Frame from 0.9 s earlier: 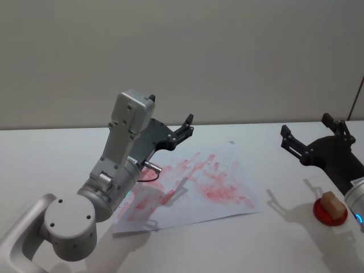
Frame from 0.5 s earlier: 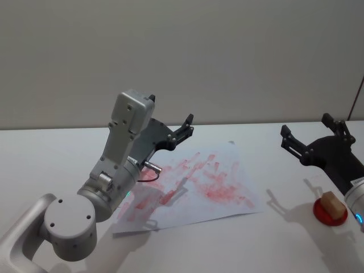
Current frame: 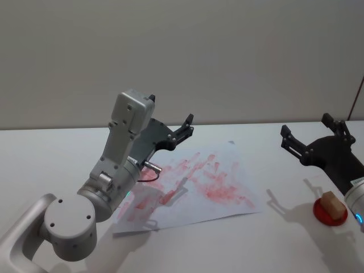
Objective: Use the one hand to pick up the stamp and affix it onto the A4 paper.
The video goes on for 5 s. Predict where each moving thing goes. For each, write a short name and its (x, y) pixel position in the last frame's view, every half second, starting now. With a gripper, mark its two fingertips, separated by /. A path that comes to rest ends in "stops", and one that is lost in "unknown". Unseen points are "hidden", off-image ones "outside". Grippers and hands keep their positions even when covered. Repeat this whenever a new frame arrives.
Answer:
wooden stamp block: (333, 205) (333, 205) (333, 205) (333, 205) (333, 205) (333, 205) (333, 205) (331, 200) (327, 192) (300, 180) (266, 168)
robot's right gripper: (284, 130)/(322, 119) (284, 131)/(322, 119) (293, 150)/(333, 140) (300, 162)/(340, 152) (306, 183)/(344, 173) (312, 203)/(351, 194) (317, 209)/(350, 201) (327, 209)/(341, 205) (326, 199)/(334, 197) (302, 167)/(310, 163) (262, 153)/(269, 149)

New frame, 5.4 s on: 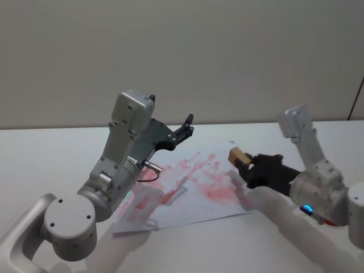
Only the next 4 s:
wooden stamp block: (239, 159) (224, 173) (219, 171) (233, 147) (273, 144) (318, 164) (330, 187) (328, 197) (328, 201)
white A4 paper with red marks: (187, 187) (184, 187) (180, 184) stops
robot's right gripper: (238, 164)/(244, 160) (221, 180)/(227, 176) (217, 179)/(223, 175) (226, 149)/(232, 145) (268, 138)/(275, 135) (318, 170)/(326, 168) (327, 192)/(336, 190) (325, 203)/(333, 201) (316, 208)/(339, 202)

